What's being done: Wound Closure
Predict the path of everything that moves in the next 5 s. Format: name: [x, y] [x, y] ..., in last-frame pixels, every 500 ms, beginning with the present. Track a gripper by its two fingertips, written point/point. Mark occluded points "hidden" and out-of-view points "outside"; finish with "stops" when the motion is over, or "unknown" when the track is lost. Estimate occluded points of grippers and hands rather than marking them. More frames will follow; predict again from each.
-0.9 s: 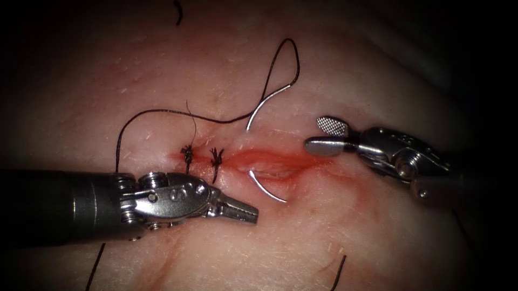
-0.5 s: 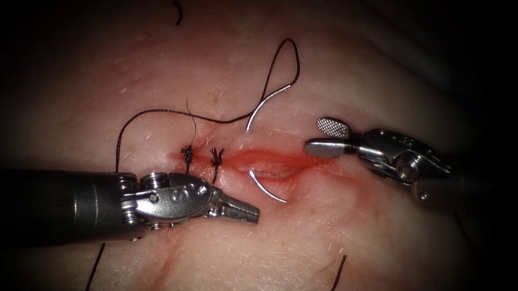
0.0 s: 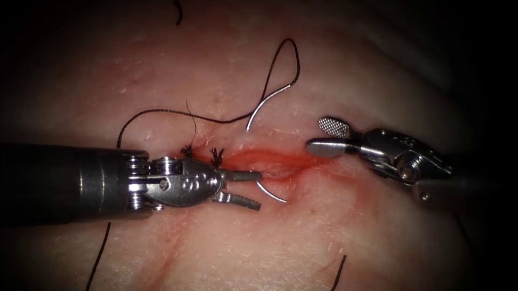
curved suture needle: [259, 143] [259, 143] [260, 145] [252, 149] [238, 137] [233, 134] [231, 131] [235, 158] [245, 186] [245, 196] [184, 98]
black suture thread: [191, 116] [191, 116] [191, 116] [185, 115] [175, 107] [175, 106] [176, 106] [174, 109] [169, 112] [167, 119] [191, 118]
left gripper: [261, 176]/[260, 207] [277, 168]/[265, 218] [279, 174]/[269, 213] [279, 191]/[273, 209] [263, 183]/[258, 195] [249, 181]/[242, 194] [245, 178]/[236, 192] [256, 199]/[249, 214] [272, 216]/[267, 233] [271, 234]/[262, 255] [214, 142]/[203, 173]
right gripper: [318, 121]/[306, 146] [322, 122]/[308, 148] [324, 120]/[310, 147] [326, 117]/[313, 144] [327, 119]/[315, 147] [327, 120]/[314, 149] [327, 122]/[314, 151] stops

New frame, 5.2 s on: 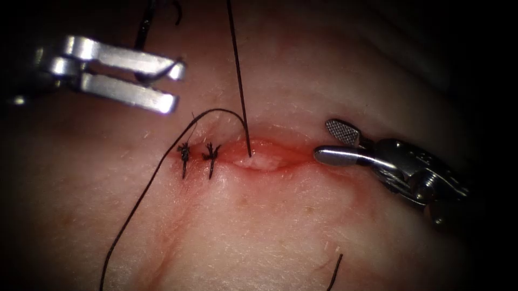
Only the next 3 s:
curved suture needle: [150, 32] [144, 13] [166, 113] [184, 150] [204, 162] [228, 160] [247, 158]
black suture thread: [206, 115] [212, 122] [233, 123] [239, 129] [242, 134] [248, 136] [253, 137]
left gripper: [183, 70]/[174, 104] [176, 49]/[168, 79] [187, 179]/[180, 200] [201, 221]/[195, 240] [219, 233]/[212, 252] [240, 234]/[233, 253] [257, 235]/[250, 255]
right gripper: [326, 123]/[313, 154] [324, 124]/[312, 156] [333, 124]/[322, 157] [337, 132]/[329, 168] [329, 134]/[323, 169] [304, 123]/[299, 150] [285, 115]/[280, 135]

